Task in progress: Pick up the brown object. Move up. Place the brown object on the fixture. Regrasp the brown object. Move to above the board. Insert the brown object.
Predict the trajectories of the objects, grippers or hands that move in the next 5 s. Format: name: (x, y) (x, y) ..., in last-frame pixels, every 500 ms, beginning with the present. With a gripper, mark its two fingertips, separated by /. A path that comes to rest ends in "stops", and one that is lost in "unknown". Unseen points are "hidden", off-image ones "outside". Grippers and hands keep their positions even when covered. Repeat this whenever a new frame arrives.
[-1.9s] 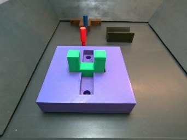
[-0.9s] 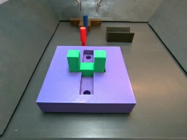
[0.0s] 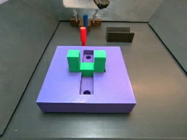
brown T-shaped block: (86, 24) (86, 24) (86, 24) (86, 24) (85, 23) (84, 23) (85, 23) (83, 23) (83, 15) (87, 5) hidden
gripper: (93, 22)/(77, 22) (92, 26)/(77, 25) (91, 28)/(76, 27) (91, 30)/(76, 28) (87, 29)/(80, 28) (86, 29)/(80, 28) (87, 29)/(80, 28) (85, 28)/(79, 27) (85, 19)/(78, 19) (88, 10)/(81, 10) outside

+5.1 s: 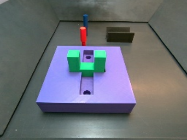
brown T-shaped block: hidden hidden hidden hidden (110, 0) (113, 1) (117, 5) (122, 12) (123, 19) (123, 25) (123, 28)
gripper: outside outside outside outside outside outside outside (129, 9)/(120, 10) (130, 17)/(121, 18) (129, 21)/(120, 22) (130, 26)/(121, 26)

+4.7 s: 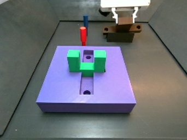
gripper: (129, 24)/(120, 24) (131, 26)/(122, 26) (136, 26)/(117, 26) (139, 18)/(119, 19) (143, 13)/(122, 13) (147, 12)/(127, 12) (152, 10)/(131, 10) (149, 10)/(129, 8) (137, 12)/(118, 10) (136, 14)/(117, 13) (136, 16)/(117, 17)

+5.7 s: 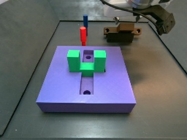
gripper: (136, 21)/(117, 23) (135, 22)/(116, 25) (135, 22)/(117, 26) (135, 23)/(116, 25) (135, 25)/(116, 26) (134, 27)/(115, 27) (132, 28)/(114, 28) (132, 29)/(114, 29) (132, 29)/(114, 29) (132, 29)/(113, 29) (126, 29)/(118, 29)

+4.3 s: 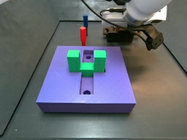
brown T-shaped block: (123, 30) (121, 29) (120, 29) (120, 28) (120, 27) hidden hidden hidden hidden hidden (98, 0)
gripper: (132, 29)/(114, 29) (131, 29)/(113, 29) (126, 29)/(118, 28) (126, 29)/(118, 29) (125, 27)/(117, 27) (132, 4)/(122, 4) outside outside outside outside outside

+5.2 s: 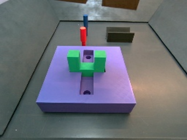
brown T-shaped block: (98, 0) (101, 2) (103, 4) (106, 6) (106, 8) (105, 8) (96, 20) (92, 36) (90, 52) (88, 65) (88, 67)
gripper: outside outside outside outside outside outside outside (86, 23)/(87, 16) (87, 42)/(87, 34) (87, 53)/(87, 45) (88, 52)/(88, 45)

